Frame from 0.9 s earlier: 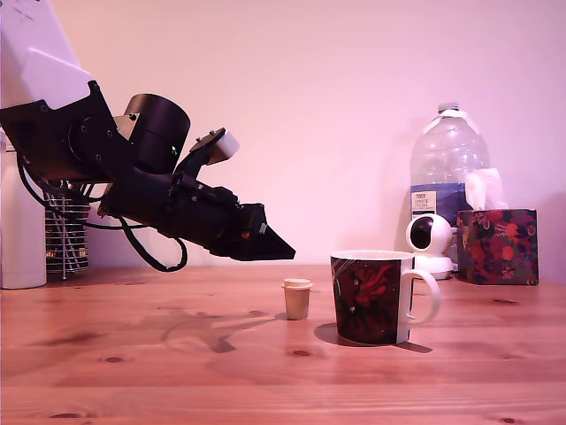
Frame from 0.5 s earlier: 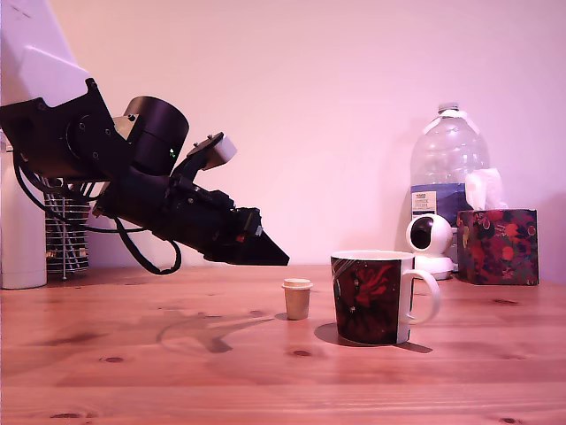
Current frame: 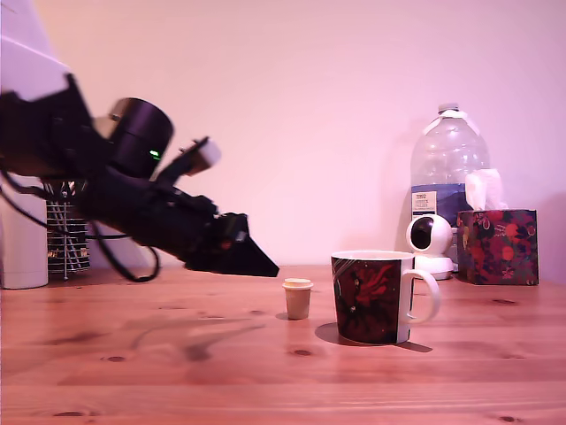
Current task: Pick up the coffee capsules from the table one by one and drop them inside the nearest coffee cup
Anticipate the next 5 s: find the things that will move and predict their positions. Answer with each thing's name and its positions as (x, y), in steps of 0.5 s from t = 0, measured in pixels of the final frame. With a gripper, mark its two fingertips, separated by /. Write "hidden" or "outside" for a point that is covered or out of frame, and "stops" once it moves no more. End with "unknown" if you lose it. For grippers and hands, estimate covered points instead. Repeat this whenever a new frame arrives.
small beige coffee capsule: (297, 298) (297, 298) (297, 298) (297, 298) (298, 298) (300, 299) (302, 299) (302, 300) (301, 302) (292, 282) (295, 253)
gripper: (264, 272)/(277, 273) (253, 264)/(274, 268) (255, 270)/(276, 275) (256, 300)/(278, 306) (266, 285)/(288, 290) (293, 310)/(317, 314) (305, 305)/(330, 309) (308, 314)/(323, 316) (305, 316)/(317, 317) (293, 302)/(305, 302) (285, 262)/(296, 261)

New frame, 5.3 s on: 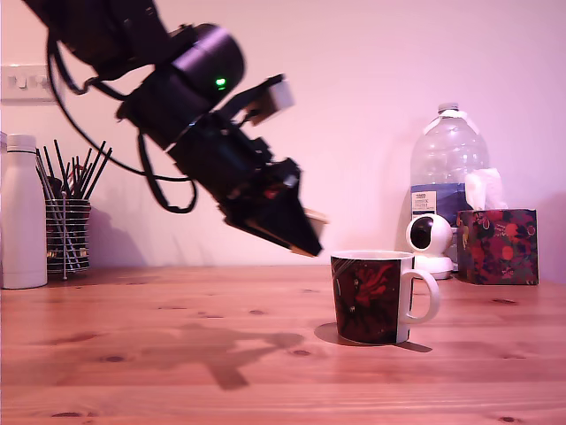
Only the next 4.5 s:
small beige coffee capsule: (309, 232) (331, 236) (349, 194) (370, 204) (379, 225) (380, 230) hidden hidden hidden hidden
gripper: (307, 251)/(319, 252) (329, 253)/(342, 256) (345, 213)/(359, 215) (369, 225)/(383, 226) (373, 245)/(388, 247) (375, 247)/(389, 249) (366, 247)/(392, 251) (375, 248)/(399, 250) (345, 173)/(345, 173) (262, 141)/(262, 141)

